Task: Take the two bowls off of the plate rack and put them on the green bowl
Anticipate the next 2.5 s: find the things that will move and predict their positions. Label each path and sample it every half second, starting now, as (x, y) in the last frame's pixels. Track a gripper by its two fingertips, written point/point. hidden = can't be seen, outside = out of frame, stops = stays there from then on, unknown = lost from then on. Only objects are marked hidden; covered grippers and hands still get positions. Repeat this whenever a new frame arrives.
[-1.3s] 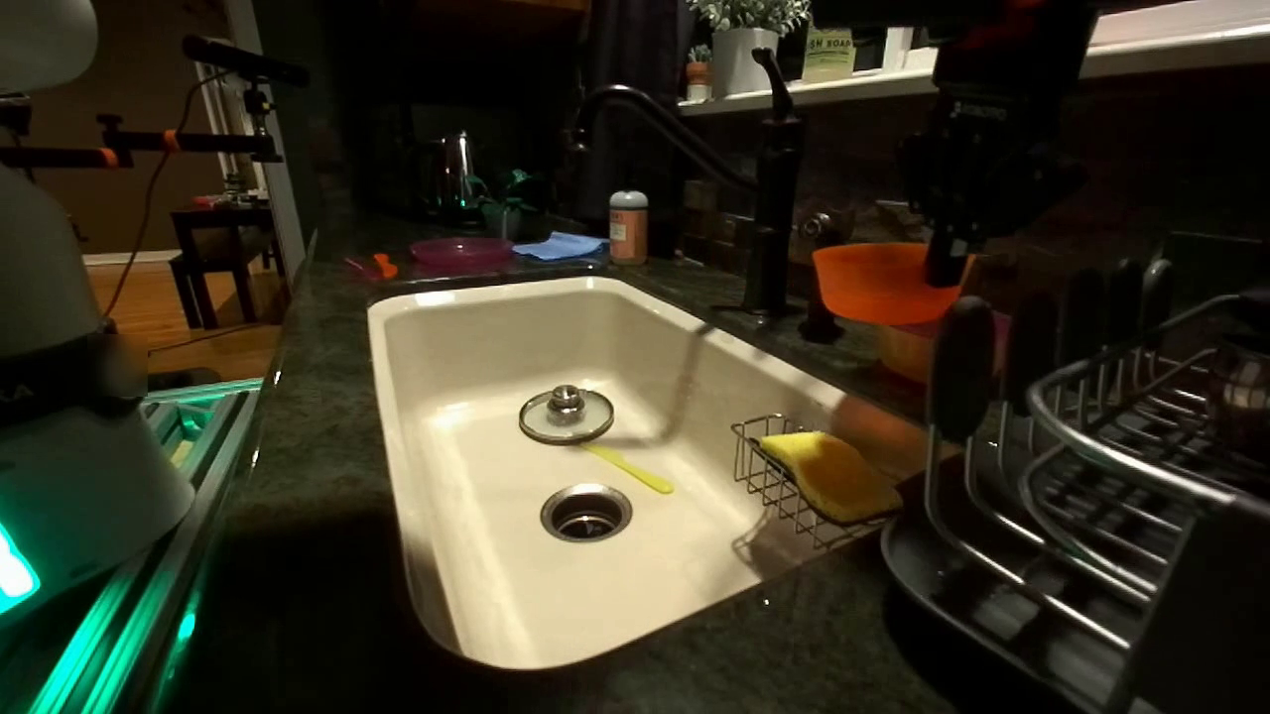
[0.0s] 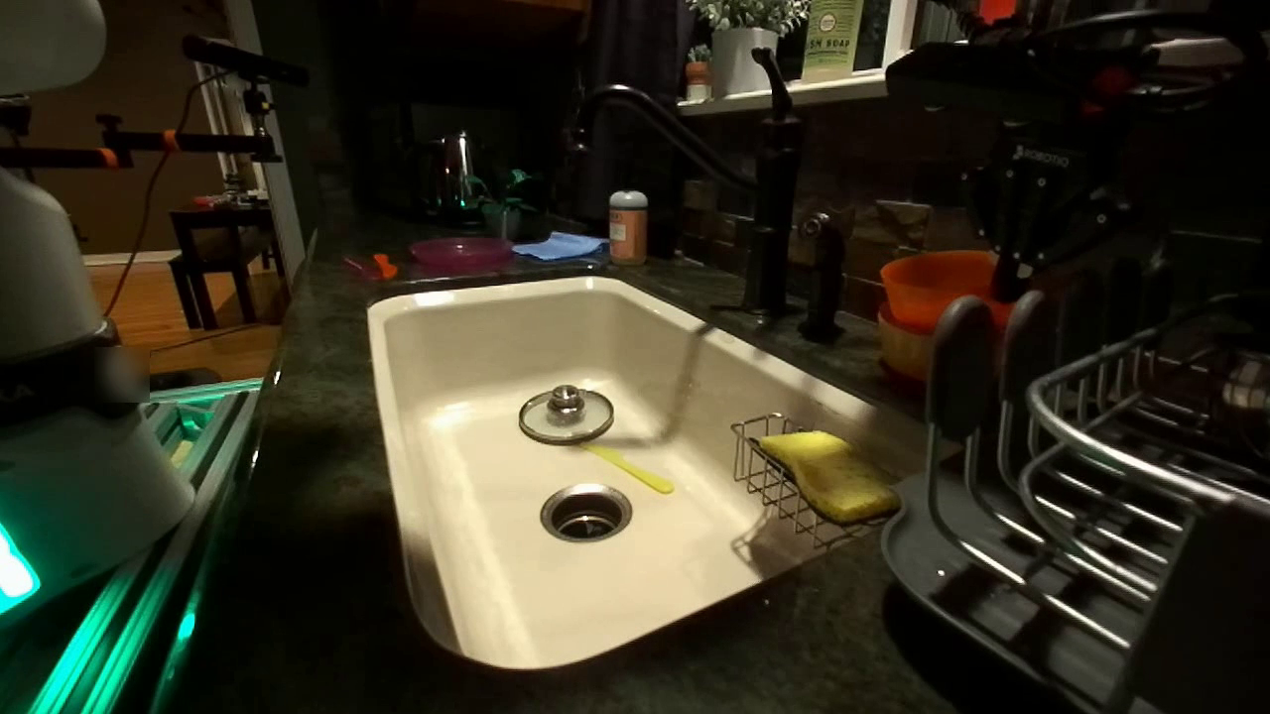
translucent orange bowl: (949, 294) (947, 316) (947, 329) stops
black robot gripper: (998, 296)/(1010, 299) (971, 279)/(1040, 297) (926, 259)/(1025, 286) (856, 234)/(944, 261) (832, 204)/(930, 215) (819, 197)/(921, 196)

